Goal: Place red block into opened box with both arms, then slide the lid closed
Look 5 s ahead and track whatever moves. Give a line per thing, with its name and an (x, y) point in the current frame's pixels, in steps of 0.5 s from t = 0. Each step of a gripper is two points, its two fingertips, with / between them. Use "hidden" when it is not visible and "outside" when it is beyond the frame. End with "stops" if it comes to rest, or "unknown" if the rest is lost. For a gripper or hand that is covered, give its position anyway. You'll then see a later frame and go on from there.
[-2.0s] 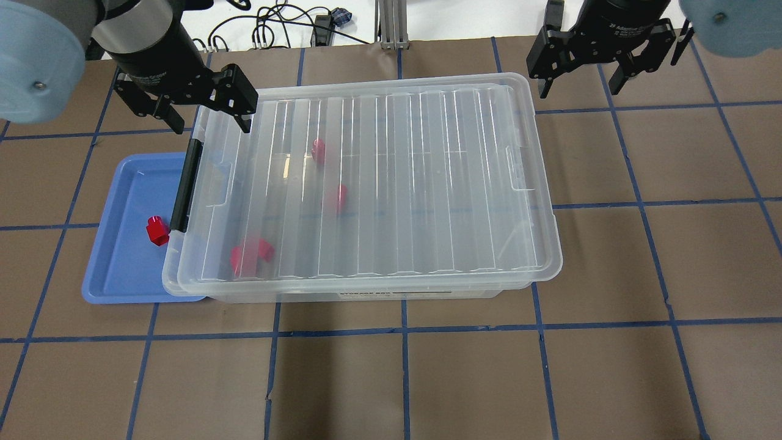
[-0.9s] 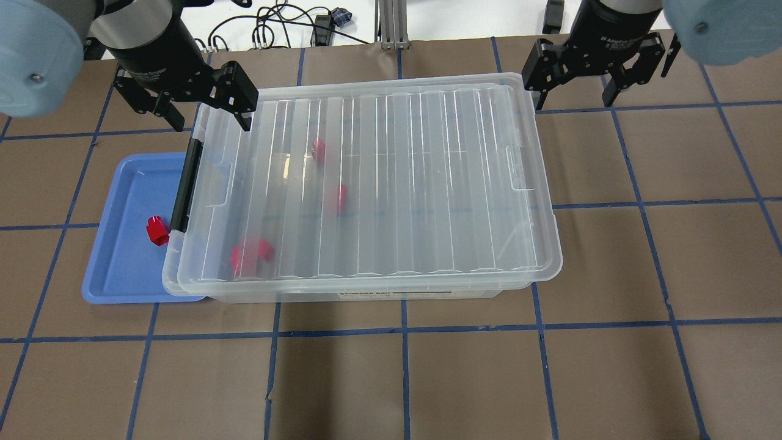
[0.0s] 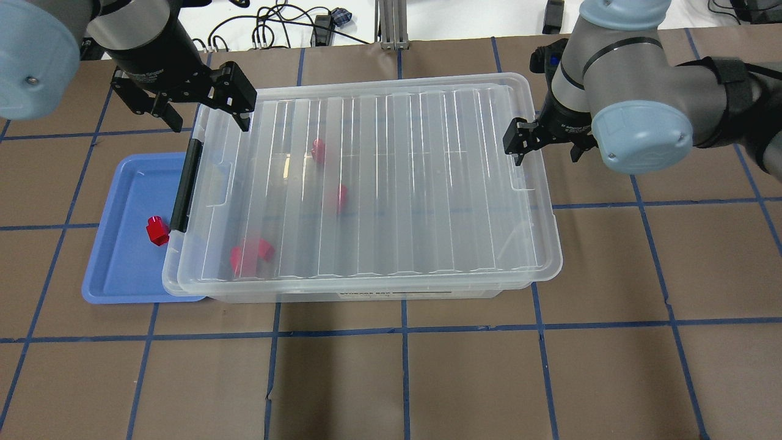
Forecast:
clear plastic lid: (369, 182) (374, 182) (395, 181) (417, 179) (445, 178) (469, 177) (490, 176) stops
robot's left gripper: (183, 127)/(245, 126) (185, 129)/(247, 127) (188, 130)/(250, 128) (191, 130)/(252, 127) (187, 130)/(248, 128) (147, 123)/(208, 118) (61, 158)/(119, 140) (68, 172)/(121, 153) (90, 200)/(134, 180) (120, 218)/(161, 205) (136, 236)/(171, 225)
robot's right gripper: (520, 159)/(572, 156) (534, 162)/(587, 157) (555, 164)/(608, 155) (577, 161)/(632, 153) (597, 161)/(653, 154) (631, 162)/(689, 159) (645, 161)/(705, 159) (645, 155)/(706, 152) (584, 108)/(648, 101) (554, 118)/(619, 112) (547, 121)/(612, 116)

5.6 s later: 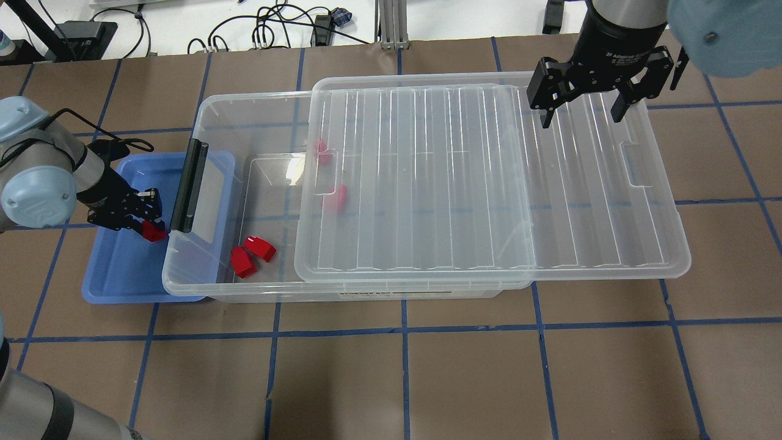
red block: (153, 229) (127, 186) (184, 157) (226, 164) (245, 178) (265, 197) (269, 201) (274, 204) stops
robot's left gripper: (147, 232)/(163, 227) (118, 173)/(134, 168) (182, 142)/(201, 138) (222, 169)/(240, 166) (247, 184)/(264, 182) (260, 201)/(276, 199) (248, 186)/(282, 182) (218, 145)/(269, 141) (192, 119)/(254, 116) (161, 111)/(226, 111) (164, 119)/(229, 114)
robot's right gripper: (547, 122)/(611, 118) (547, 123)/(612, 118) (549, 122)/(614, 117) (550, 122)/(615, 117) (550, 122)/(615, 118) (550, 123)/(615, 118) (554, 121)/(618, 116) (603, 112)/(669, 110) (704, 135)/(767, 130) (694, 183)/(750, 180) (679, 193)/(733, 190)

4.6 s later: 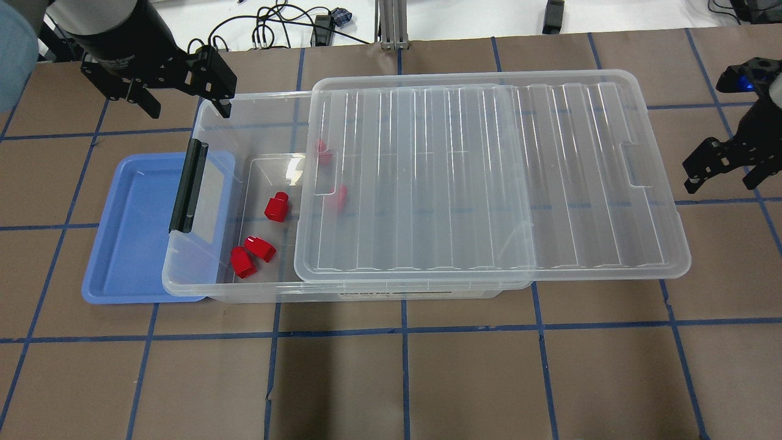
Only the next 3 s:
clear plastic lid: (490, 176) (490, 176) (469, 177) (442, 179) (400, 180) (367, 181) (362, 181)
robot's left gripper: (161, 112)/(226, 111) (164, 121)/(229, 116) (164, 130)/(227, 126) stops
robot's right gripper: (691, 186)/(746, 184) (677, 193)/(731, 190) (651, 190)/(703, 187) (604, 183)/(656, 177) (569, 180)/(621, 172) (548, 178)/(599, 171) (551, 147)/(605, 138)

